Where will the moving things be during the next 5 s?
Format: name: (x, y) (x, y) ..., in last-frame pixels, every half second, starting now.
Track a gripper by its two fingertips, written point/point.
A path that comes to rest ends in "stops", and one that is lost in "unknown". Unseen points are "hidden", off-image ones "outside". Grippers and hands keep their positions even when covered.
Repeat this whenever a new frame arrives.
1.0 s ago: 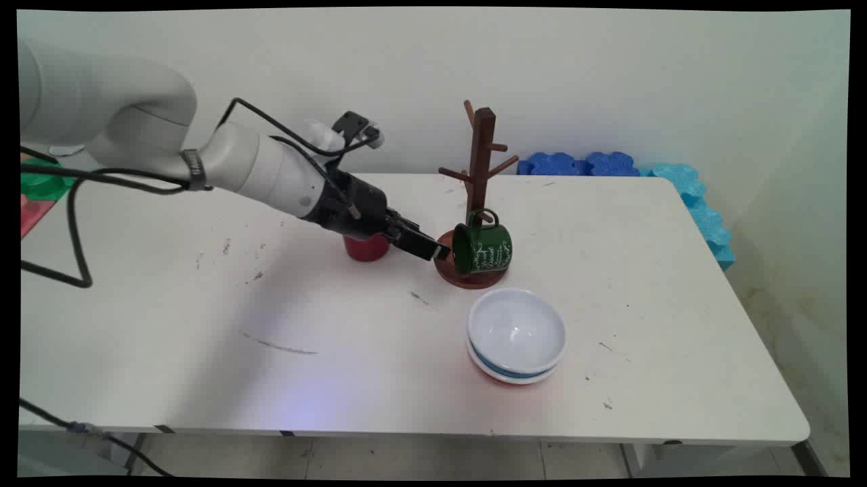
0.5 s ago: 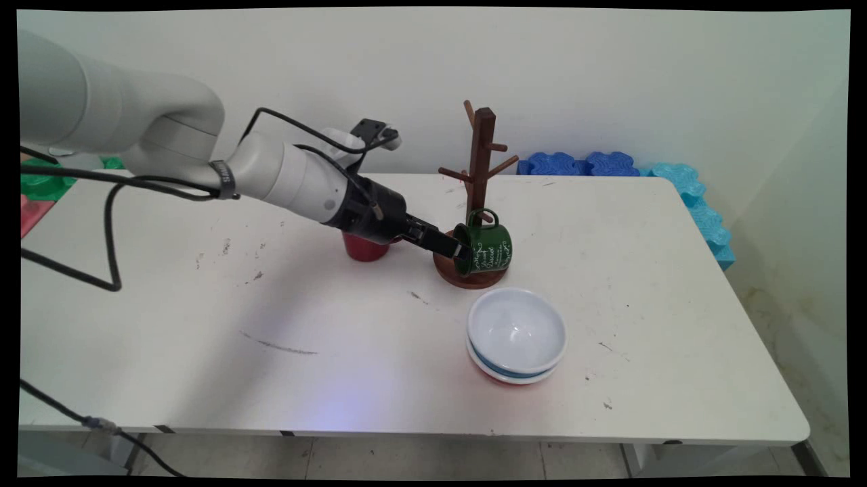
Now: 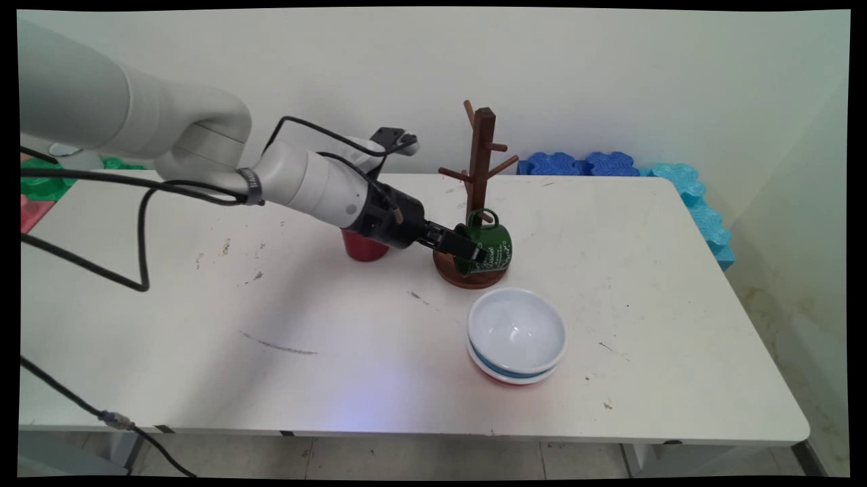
green mug: (482, 246) (482, 246) (482, 246) (488, 243) (491, 241) (494, 241) (499, 243) (502, 239) (504, 235) (489, 229) (468, 222)
robot gripper: (485, 257)/(467, 238) (499, 258)/(480, 240) (507, 258)/(486, 241) (500, 255)/(489, 240) (500, 253)/(491, 238) (502, 252)/(492, 237) (505, 256)/(496, 239) (507, 252)/(499, 237) (508, 249)/(500, 234) (490, 244)/(485, 227) (466, 238)/(464, 221)

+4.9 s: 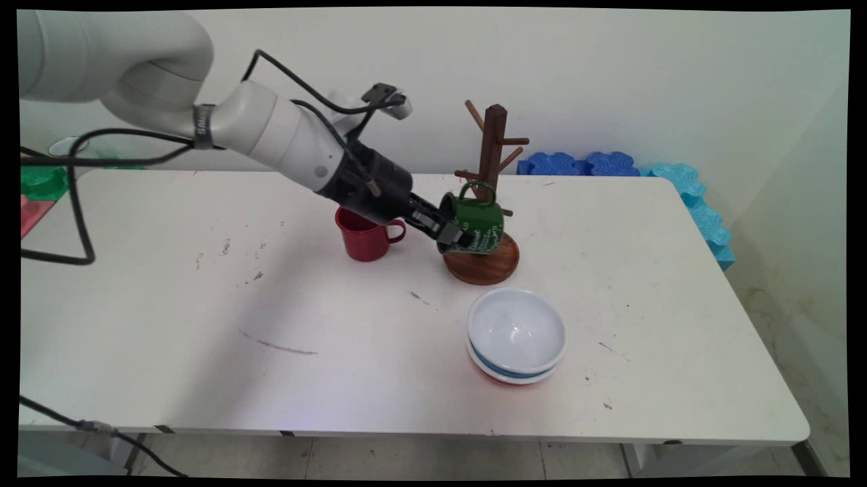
green mug: (471, 223) (442, 212) (405, 213) (372, 224) (343, 235) (325, 247) (319, 256) (312, 266) (309, 271) (309, 273) (306, 280)
robot gripper: (470, 239)/(467, 222) (436, 231)/(439, 212) (394, 233)/(405, 211) (356, 244)/(376, 220) (328, 256)/(351, 228) (310, 268)/(335, 240) (305, 277)/(329, 249) (299, 287)/(323, 258) (297, 291)/(320, 263) (297, 294)/(322, 262) (290, 303)/(325, 254)

